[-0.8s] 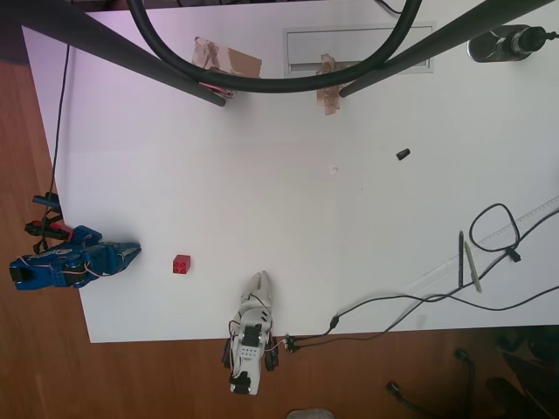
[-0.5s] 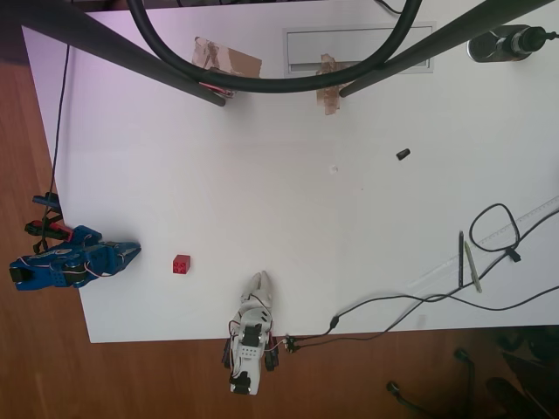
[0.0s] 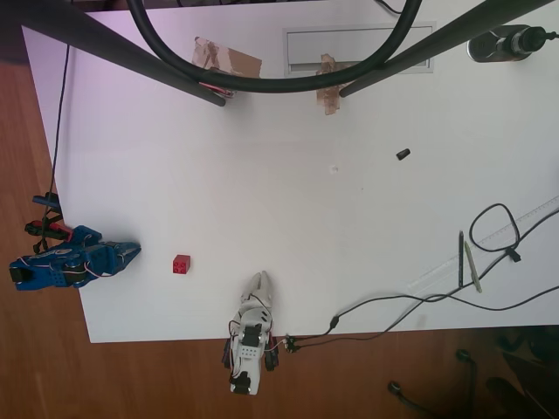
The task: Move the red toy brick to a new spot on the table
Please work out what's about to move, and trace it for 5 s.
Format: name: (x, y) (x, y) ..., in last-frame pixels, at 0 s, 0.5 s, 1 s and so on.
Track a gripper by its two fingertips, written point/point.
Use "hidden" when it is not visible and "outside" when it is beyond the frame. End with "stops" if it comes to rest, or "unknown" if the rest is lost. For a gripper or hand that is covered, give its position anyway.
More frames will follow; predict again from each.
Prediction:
red toy brick: (182, 264) (182, 264) (182, 264) (182, 264) (182, 264) (182, 264) (182, 264) (183, 264) (204, 253) (222, 238) (228, 233)
gripper: (141, 246)/(141, 246) (141, 246)/(141, 246) (141, 246)/(141, 246) (143, 249)/(143, 249) (166, 263)/(167, 255) (184, 277)/(187, 262) (184, 272)/(188, 258) (183, 266)/(185, 258) (208, 256)/(211, 248) (226, 242)/(229, 235) (231, 235)/(235, 228)

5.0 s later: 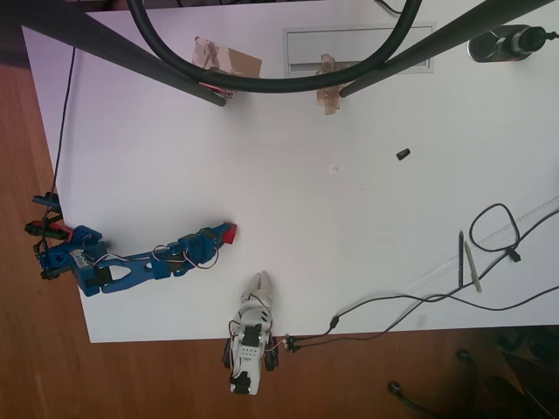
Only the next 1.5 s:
gripper: (231, 235)/(235, 228) (228, 236)/(236, 225) (176, 260)/(176, 259) (140, 248)/(140, 248)

